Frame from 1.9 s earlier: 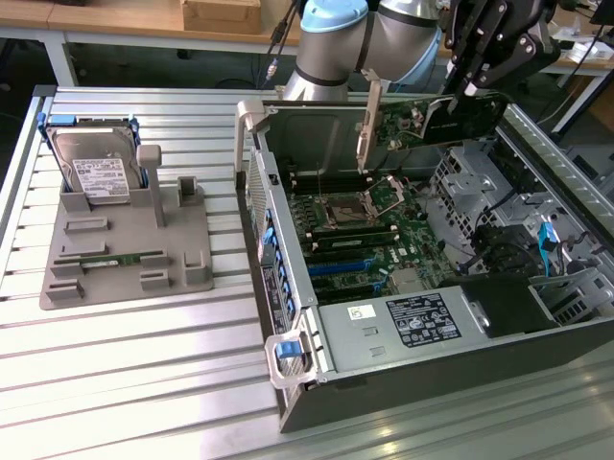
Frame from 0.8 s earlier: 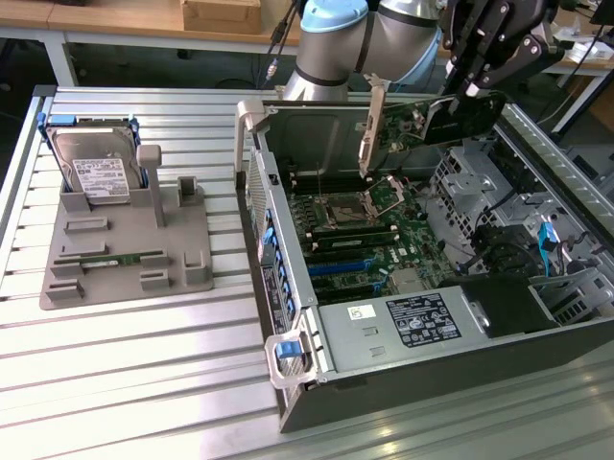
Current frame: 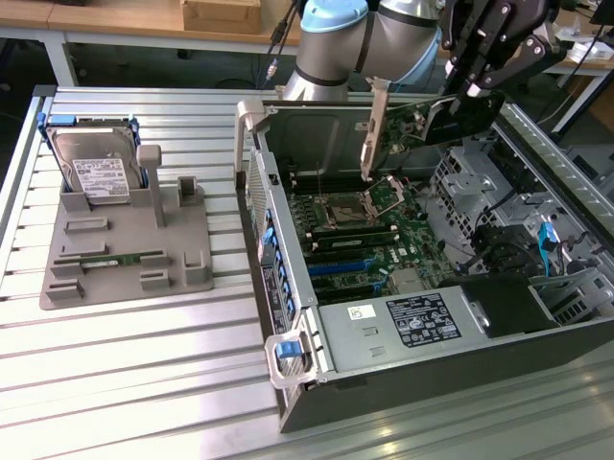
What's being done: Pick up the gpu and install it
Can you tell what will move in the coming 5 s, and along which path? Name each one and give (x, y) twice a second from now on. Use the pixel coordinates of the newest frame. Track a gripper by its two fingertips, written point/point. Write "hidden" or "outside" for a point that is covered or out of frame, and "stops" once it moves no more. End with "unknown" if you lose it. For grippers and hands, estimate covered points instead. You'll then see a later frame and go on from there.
green and black graphics card: (434, 123) (433, 122) (433, 122) (433, 122) (433, 122) (432, 122) (432, 122) (429, 127) (426, 132) (423, 137) (421, 142)
gripper: (446, 100)/(455, 109) (446, 100)/(455, 109) (447, 100)/(454, 110) (447, 101)/(453, 110) (447, 101)/(453, 111) (447, 101)/(453, 111) (447, 102)/(452, 112) (443, 109)/(448, 118) (441, 114)/(446, 123) (439, 118)/(443, 128) (436, 123)/(441, 133)

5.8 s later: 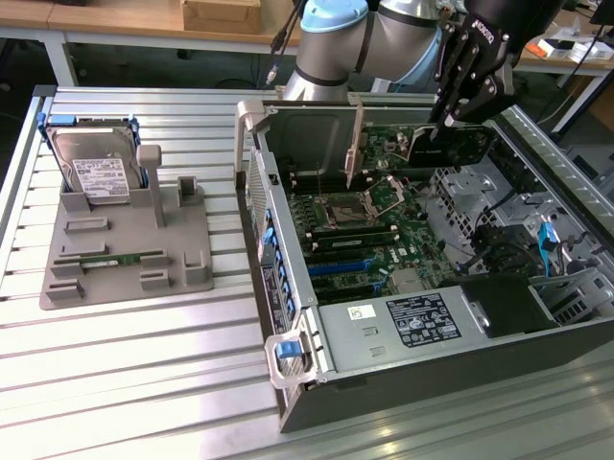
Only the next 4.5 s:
green and black graphics card: (419, 147) (418, 149) (417, 152) (416, 154) (414, 156) (414, 157) (413, 159) stops
gripper: (434, 128)/(438, 138) (432, 131)/(437, 141) (431, 134)/(435, 143) (430, 136)/(434, 146) (429, 138)/(433, 147) (428, 139)/(433, 149) (427, 141)/(432, 150) (427, 142)/(431, 152) stops

